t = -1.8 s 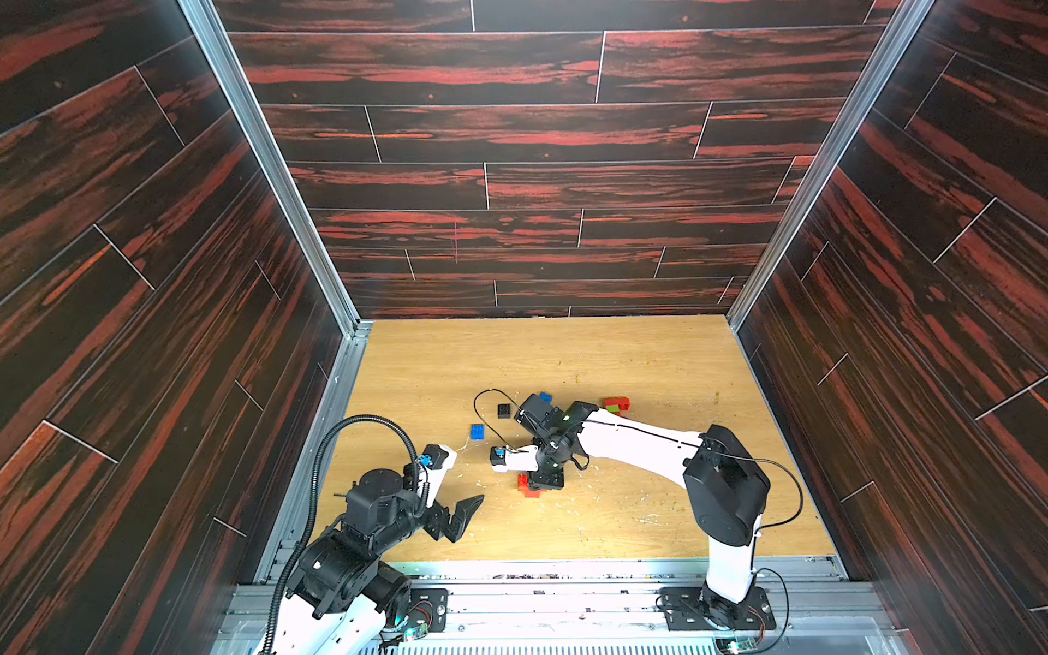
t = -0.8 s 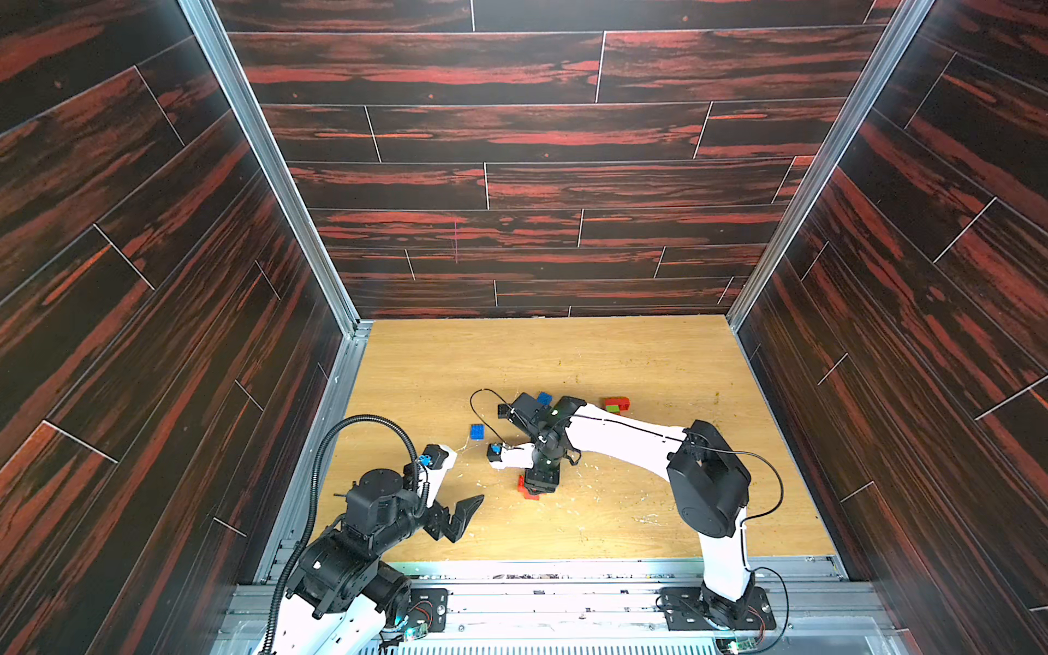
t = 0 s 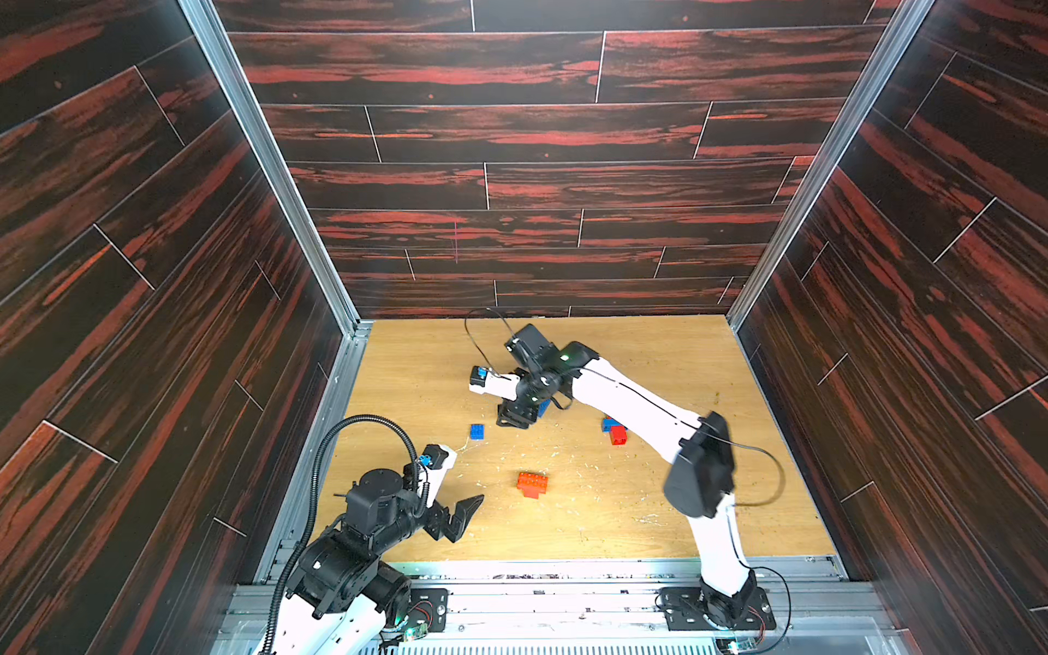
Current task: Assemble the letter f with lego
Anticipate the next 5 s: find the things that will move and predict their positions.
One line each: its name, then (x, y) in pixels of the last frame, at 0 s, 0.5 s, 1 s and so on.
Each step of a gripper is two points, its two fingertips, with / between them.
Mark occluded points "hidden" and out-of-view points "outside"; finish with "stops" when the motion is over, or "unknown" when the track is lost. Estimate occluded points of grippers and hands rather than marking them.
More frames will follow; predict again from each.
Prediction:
small black lego brick: (504, 411) (504, 411) (504, 411) (504, 411) (504, 411) (504, 411) (504, 411) (503, 411) (513, 416) (527, 426) (536, 453)
robot's right gripper: (500, 423)/(506, 398) (501, 413)/(506, 391) (501, 423)/(506, 402) (501, 422)/(506, 402) (501, 421)/(505, 405) (501, 422)/(505, 405) (501, 423)/(505, 406) (501, 421)/(504, 411) (509, 426)/(512, 415) (525, 438)/(528, 427) (534, 463)/(538, 450)

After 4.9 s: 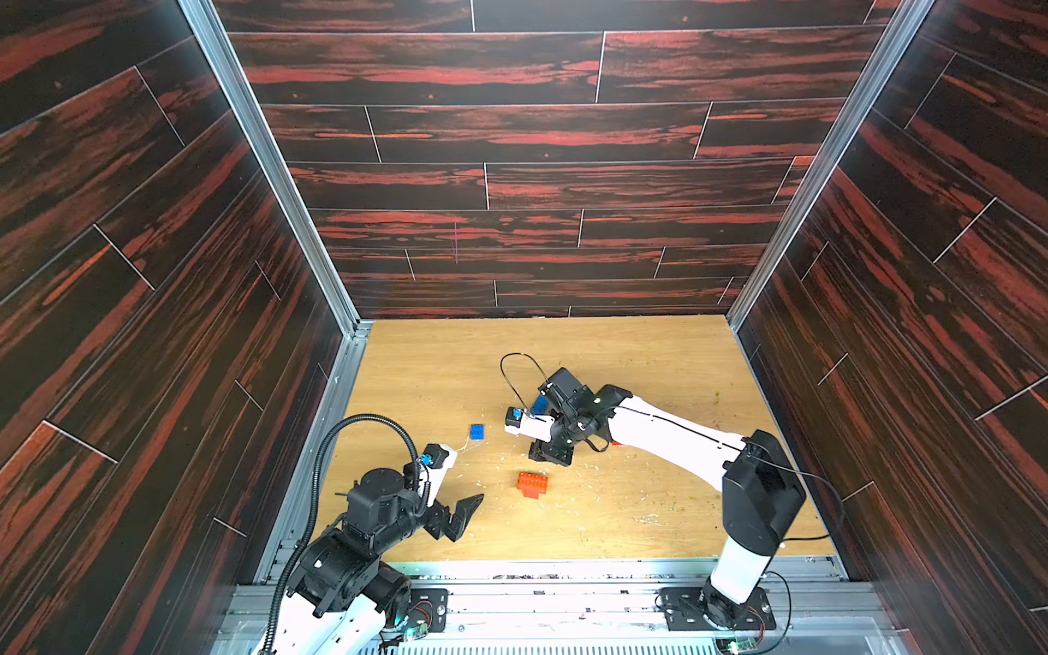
small black lego brick: (537, 449) (534, 472) stops
robot's right gripper: (535, 459)/(538, 446) (533, 481)/(536, 467) (532, 483)/(535, 469) (532, 485)/(534, 471) (531, 487)/(533, 473) (530, 487)/(532, 473) (531, 488)/(533, 475) (531, 489)/(533, 475) (531, 488)/(533, 475) (530, 488)/(531, 469) (522, 481)/(524, 457)

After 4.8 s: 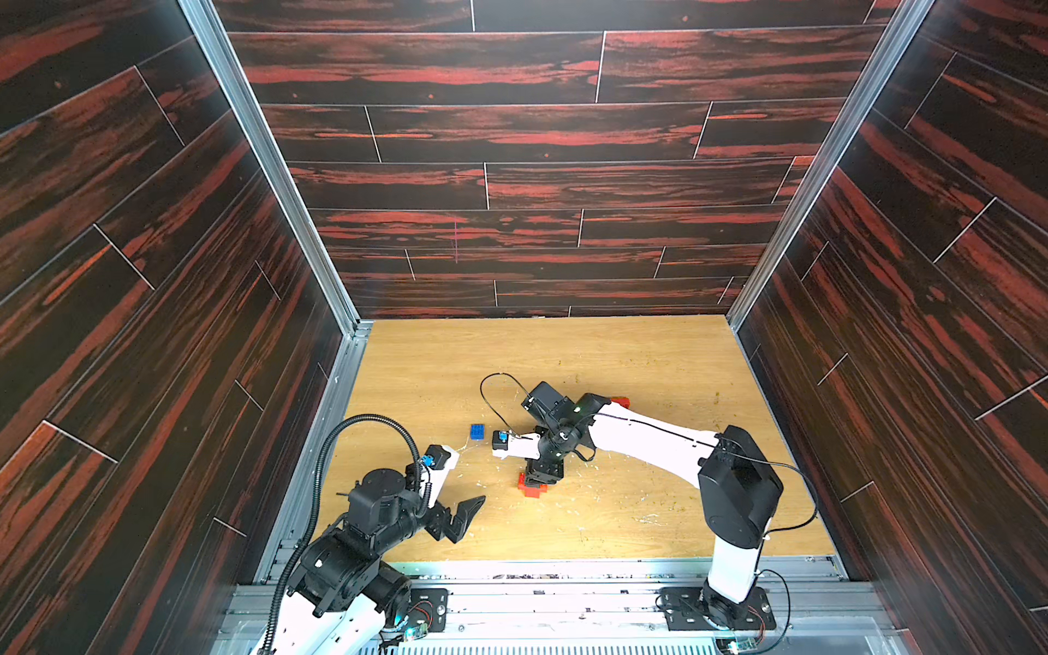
small blue lego brick: (477, 432) (477, 432) (477, 432) (477, 432) (477, 432) (477, 432) (477, 432) (477, 431) (485, 435) (508, 447) (531, 458)
robot's right gripper: (527, 483)/(528, 460) (503, 458)/(505, 434) (482, 432)/(485, 411) (476, 435)/(481, 415) (475, 442)/(480, 422) (475, 441)/(480, 422) (476, 440)/(480, 426) (475, 436)/(478, 426) (485, 444)/(489, 434) (508, 454)/(511, 442) (531, 467)/(534, 454)

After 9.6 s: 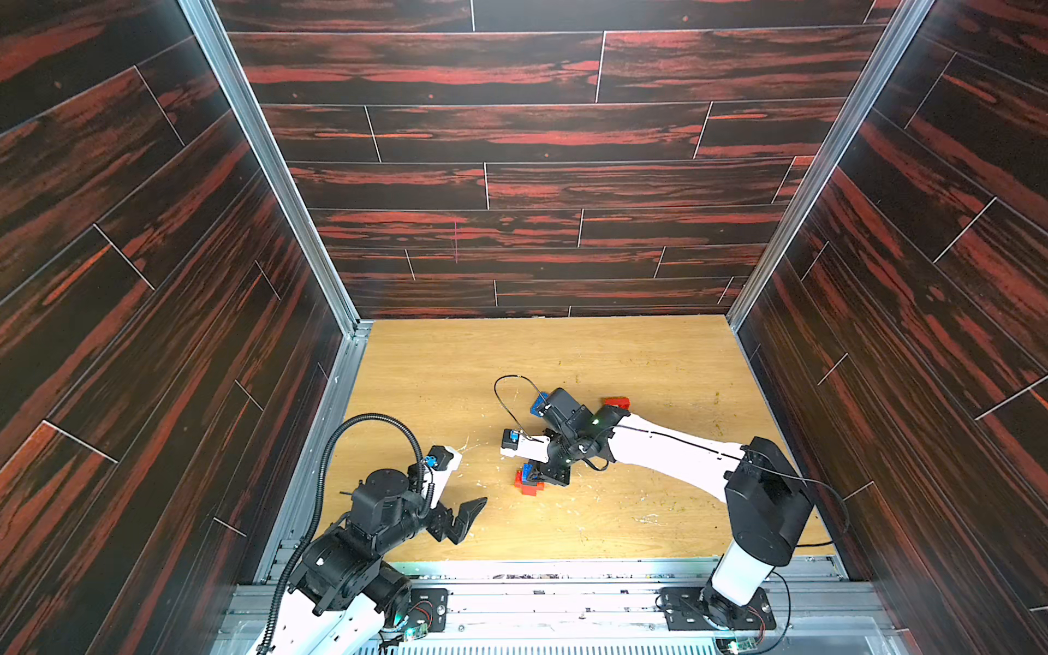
robot's right gripper: (531, 479)/(532, 466) (538, 483)/(540, 463) (540, 467)/(545, 446) (544, 405)/(555, 390) (539, 386)/(555, 377) (558, 397)/(559, 397) (559, 402)/(560, 402) (548, 383)/(549, 383) (558, 401)/(559, 400) (552, 391)/(553, 391) (549, 386)/(550, 386)

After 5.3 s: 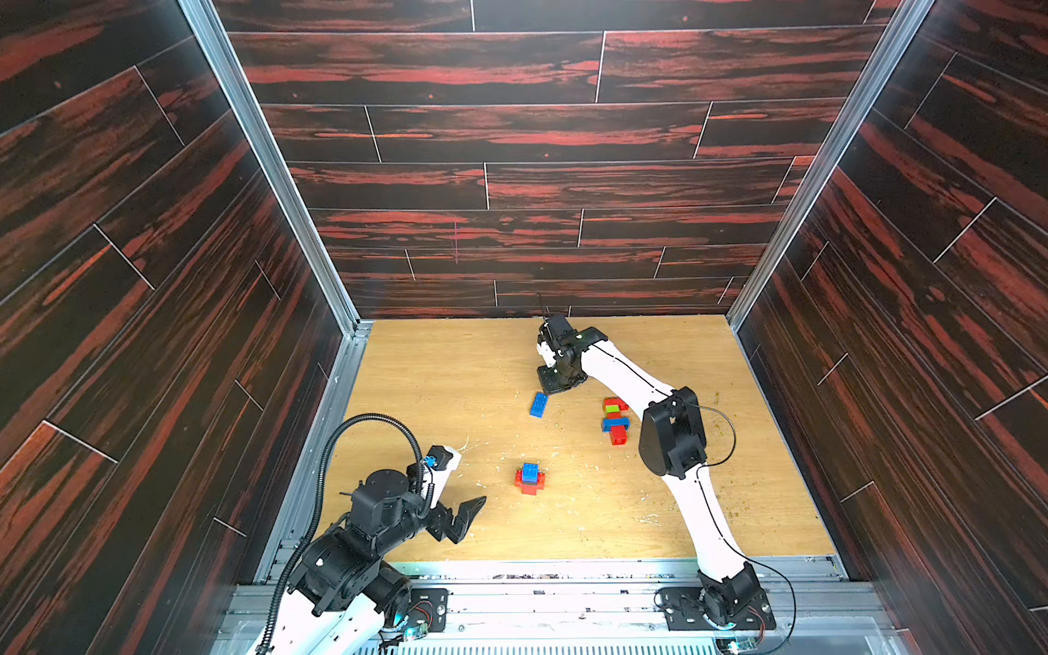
robot's right gripper: (551, 388)/(552, 388) (553, 394)/(555, 394) (551, 398)/(552, 397) (544, 398)/(545, 397) (535, 393)/(536, 393) (532, 398)/(547, 393) (527, 387)/(543, 383) (526, 395)/(542, 391) stops

